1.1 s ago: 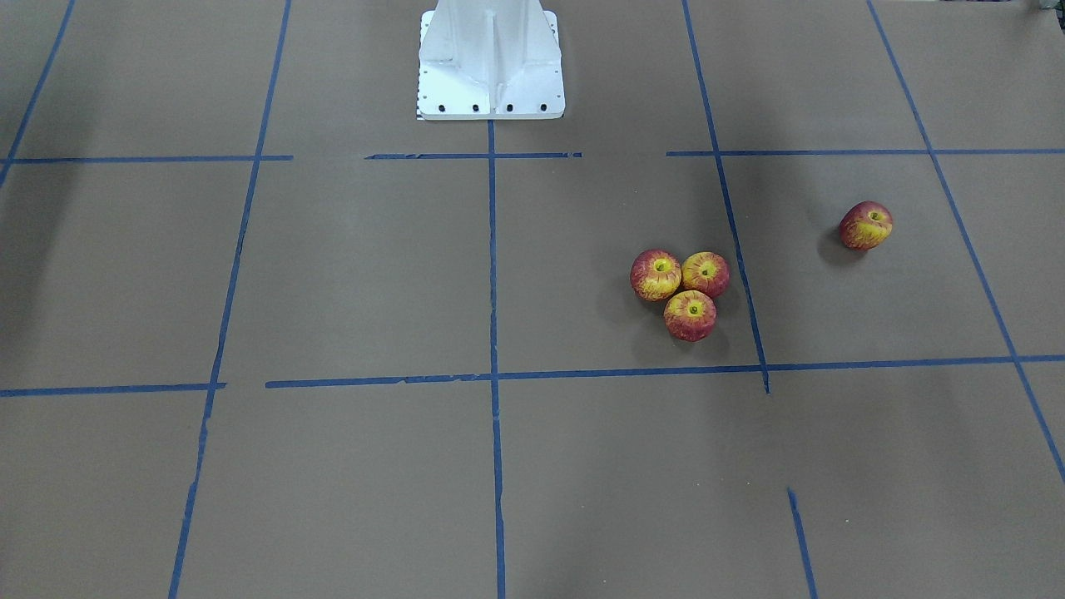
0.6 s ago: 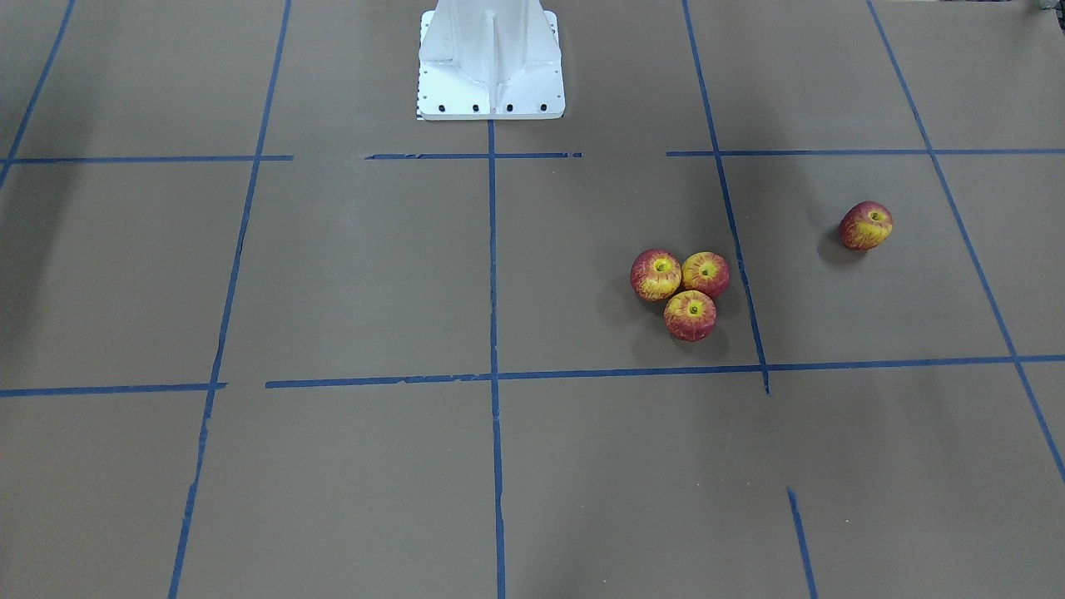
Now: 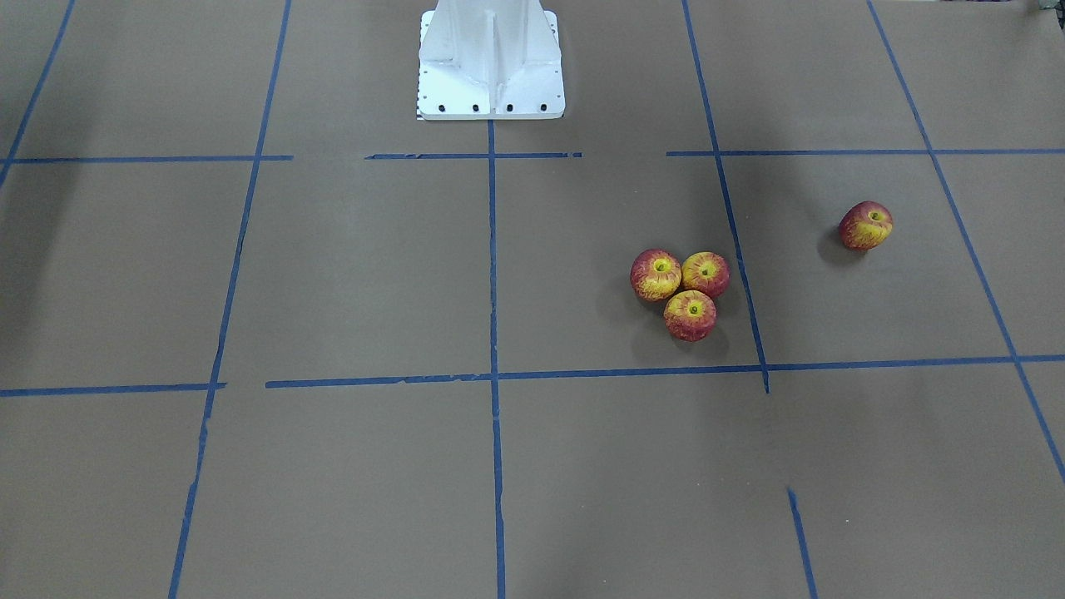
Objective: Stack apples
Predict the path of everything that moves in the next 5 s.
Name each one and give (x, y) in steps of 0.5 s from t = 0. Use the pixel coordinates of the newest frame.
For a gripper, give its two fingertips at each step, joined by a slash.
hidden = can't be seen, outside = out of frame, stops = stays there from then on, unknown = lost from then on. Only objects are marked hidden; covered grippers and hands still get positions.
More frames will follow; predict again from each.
red-yellow apple: (865, 226) (865, 226) (865, 226) (865, 226) (865, 226) (834, 226) (779, 226) (744, 240) (711, 254) (693, 265) (695, 269)
robot's left gripper: outside (991, 236)/(934, 222) (901, 226)/(850, 217) (890, 220)/(841, 213) (888, 229)/(838, 222) (866, 229)/(828, 223) (796, 227)/(758, 223) (725, 255)/(685, 256) (706, 261)/(666, 262) (704, 263)/(663, 263) (708, 271)/(667, 272)

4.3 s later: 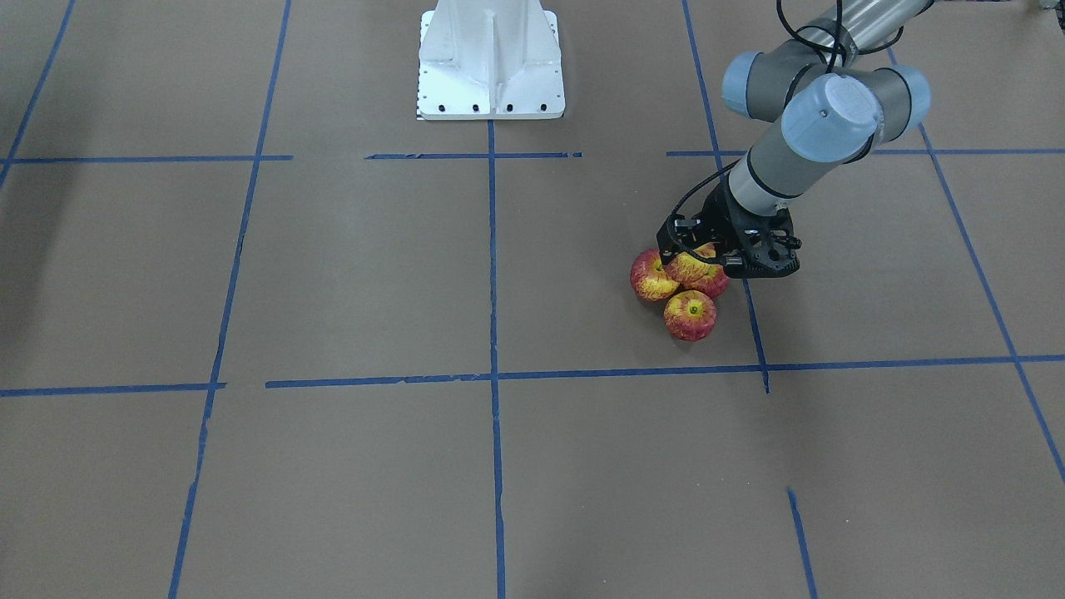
robot's left gripper: (704, 261)/(663, 262) (706, 268)/(665, 269) (710, 274)/(668, 275) (713, 277)/(670, 279) (722, 270)/(667, 271) (788, 253)/(728, 251) (963, 242)/(894, 227) outside outside outside outside

